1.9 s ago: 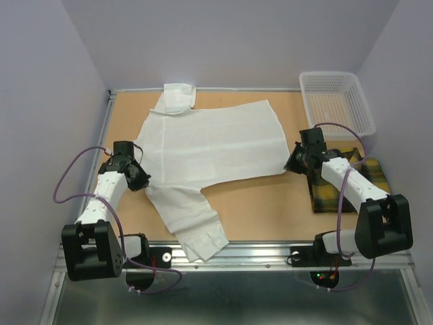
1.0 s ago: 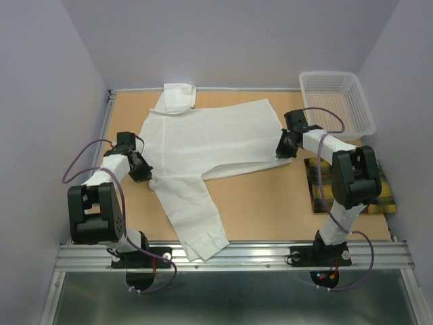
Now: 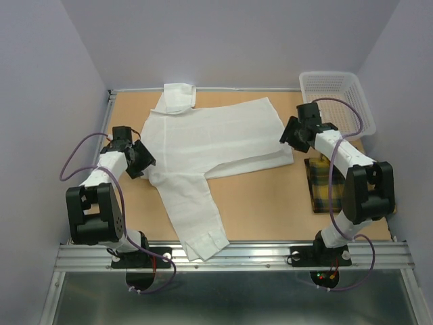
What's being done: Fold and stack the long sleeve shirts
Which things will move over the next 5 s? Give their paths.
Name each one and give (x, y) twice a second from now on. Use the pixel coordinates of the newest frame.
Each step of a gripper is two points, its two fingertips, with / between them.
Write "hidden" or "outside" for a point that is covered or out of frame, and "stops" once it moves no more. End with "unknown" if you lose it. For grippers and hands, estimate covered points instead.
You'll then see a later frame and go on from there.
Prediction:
white long sleeve shirt: (206, 160) (206, 160) (206, 160) (206, 160) (206, 160) (206, 160) (206, 160) (207, 155) (208, 145) (208, 140) (208, 140)
robot's left gripper: (143, 173)/(154, 164) (142, 174)/(153, 165) (140, 180)/(150, 171) (139, 180)/(148, 172) (141, 183)/(147, 177) (140, 182)/(146, 177) (139, 182)/(145, 176) (138, 182)/(144, 177) (140, 183)/(147, 177) (141, 180)/(147, 174) (141, 179)/(148, 172)
robot's right gripper: (283, 142)/(295, 148) (278, 151)/(284, 154) (282, 159)/(289, 162) (242, 167)/(255, 165) (214, 222)/(222, 207) (210, 239)/(212, 221) (214, 234)/(214, 232) (199, 189)/(199, 189) (191, 101)/(191, 101) (187, 81)/(187, 81) (185, 72)/(185, 72)

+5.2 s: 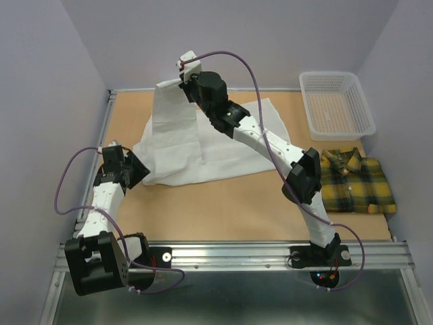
robot's left gripper: (140, 178)/(149, 171) (144, 177)/(151, 171) (153, 193)/(160, 186) (142, 189)/(154, 179) (147, 192)/(159, 182) (149, 194)/(161, 184) (153, 197)/(164, 189) (150, 193)/(157, 188) (145, 191)/(154, 185) (155, 145)/(170, 138) (170, 145)/(184, 137)
robot's right gripper: (185, 78)/(185, 78) (188, 95)/(188, 95) (191, 99)/(191, 99) (187, 108)/(197, 102) (229, 116)/(246, 111) (277, 149)/(290, 154) (280, 156)/(289, 162) (282, 160)/(290, 165) (287, 157)/(295, 164) (264, 154)/(281, 158) (269, 149)/(285, 153)

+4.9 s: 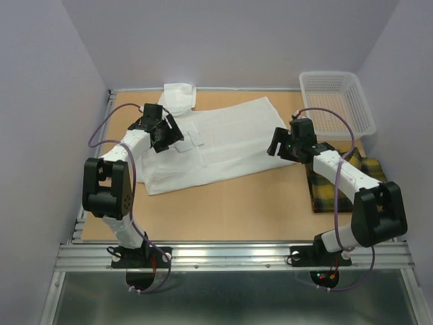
robot's left gripper: (169, 147)/(183, 138) (173, 146)/(186, 138) (177, 145)/(185, 140) (184, 135)/(184, 135) (186, 92)/(186, 92) (196, 77)/(196, 77) (206, 77)/(206, 77) (211, 77)/(211, 77) (212, 78)/(212, 78) (210, 88)/(210, 88) (242, 109)/(242, 109)
robot's right gripper: (269, 150)/(285, 154) (268, 148)/(283, 153) (268, 147)/(283, 152) (269, 144)/(284, 149) (270, 142)/(285, 147) (272, 145)/(288, 150) (274, 148)/(289, 153) (274, 143)/(280, 147) (271, 148)/(273, 149) (268, 135)/(278, 141) (276, 127)/(292, 135)

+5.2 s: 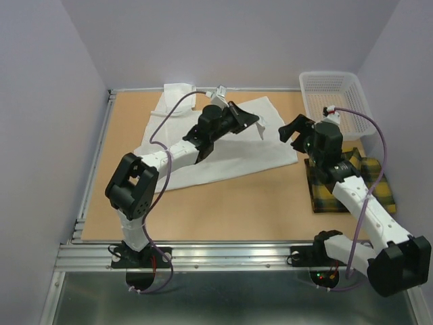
robot's left gripper: (257, 116)/(257, 116) (267, 139)/(275, 135) (240, 135)/(254, 130) (187, 171)/(203, 162) (178, 180)/(192, 170) (171, 179)/(183, 167) (169, 180)/(181, 168) (167, 180)/(179, 168) (164, 179)/(175, 167) (160, 178)/(171, 165) (158, 177)/(168, 164)
robot's right gripper: (282, 128)/(299, 136) (286, 138)/(305, 146) (281, 151)/(298, 158) (276, 151)/(290, 159) (273, 150)/(284, 161) (272, 144)/(280, 152) (274, 149)/(285, 149) (272, 151)/(281, 148) (269, 150)/(276, 147) (268, 153)/(278, 148) (271, 150)/(276, 146)

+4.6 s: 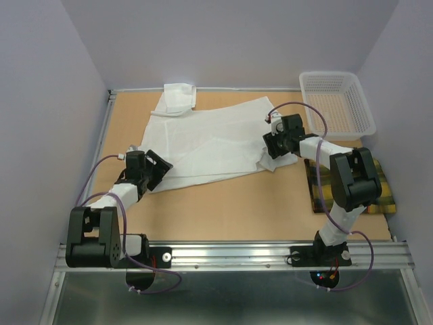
robot's left gripper: (160, 178)/(171, 165) (157, 177)/(167, 164) (156, 177)/(165, 163) (156, 177)/(165, 163) (154, 177)/(163, 163) (153, 177)/(163, 163) stops
robot's right gripper: (268, 153)/(278, 148) (273, 147)/(276, 145) (278, 139)/(278, 139) (275, 130)/(275, 130) (269, 139)/(282, 128) (271, 147)/(280, 148) (270, 160)/(278, 163) (270, 157)/(277, 160) (275, 158)/(275, 158) (284, 150)/(284, 150) (281, 151)/(290, 152)

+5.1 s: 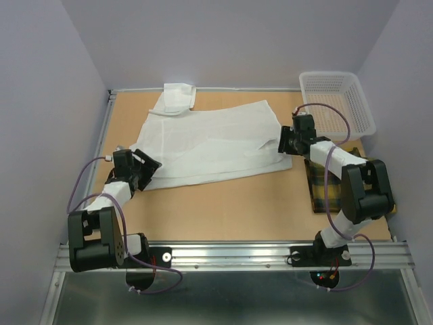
robot's left gripper: (150, 178)/(160, 164) (143, 176)/(154, 161) (145, 171)/(156, 157) (151, 185)/(159, 172) (146, 184)/(155, 171) (161, 165)/(165, 159) (165, 178)/(167, 173) (163, 179)/(166, 174) (160, 180)/(163, 175) (144, 169)/(152, 158) (137, 171)/(150, 159)
robot's right gripper: (280, 148)/(291, 149) (255, 128)/(274, 130) (211, 144)/(226, 145) (198, 150)/(210, 152) (196, 151)/(207, 154) (183, 148)/(194, 152) (169, 152)/(180, 157) (164, 160)/(176, 164) (196, 130)/(207, 137) (222, 119)/(239, 121) (234, 151)/(246, 148)

